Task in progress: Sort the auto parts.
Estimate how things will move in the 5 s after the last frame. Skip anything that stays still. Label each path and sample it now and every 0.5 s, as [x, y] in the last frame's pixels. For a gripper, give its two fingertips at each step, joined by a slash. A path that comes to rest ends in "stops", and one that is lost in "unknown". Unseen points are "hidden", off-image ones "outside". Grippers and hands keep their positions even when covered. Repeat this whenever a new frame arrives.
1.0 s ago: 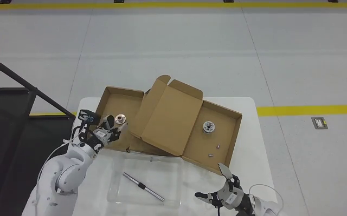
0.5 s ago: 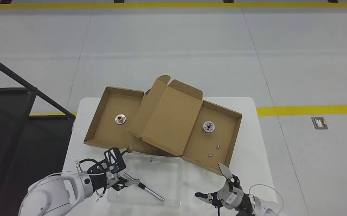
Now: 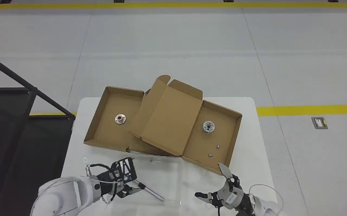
metal tube with black band: [144, 187] [144, 187] [144, 187] [143, 188] [143, 189] [143, 188] [144, 187] [145, 181] [136, 173] [127, 165] [124, 151]
robot's left gripper: [132, 155]/[142, 193] [144, 166]/[143, 203] [142, 166]/[140, 203] [143, 178]/[139, 200] [144, 177]/[140, 195] [145, 179]/[140, 195] [144, 185]/[144, 186] [149, 183]/[149, 184] [143, 173]/[143, 174] [125, 162]/[126, 163] [122, 152]/[122, 153]

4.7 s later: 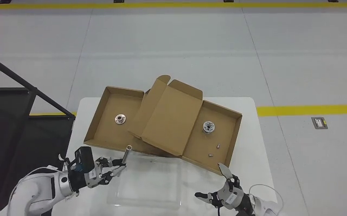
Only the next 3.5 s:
metal tube with black band: [123, 161] [124, 144] [125, 127] [126, 109] [131, 113] [133, 116] stops
robot's left gripper: [125, 162]/[126, 163] [112, 132]/[113, 132] [116, 111]/[117, 112] [126, 109]/[127, 109] [130, 113]/[131, 113] [127, 109]/[136, 112] [122, 102]/[132, 105] [101, 118]/[126, 131]

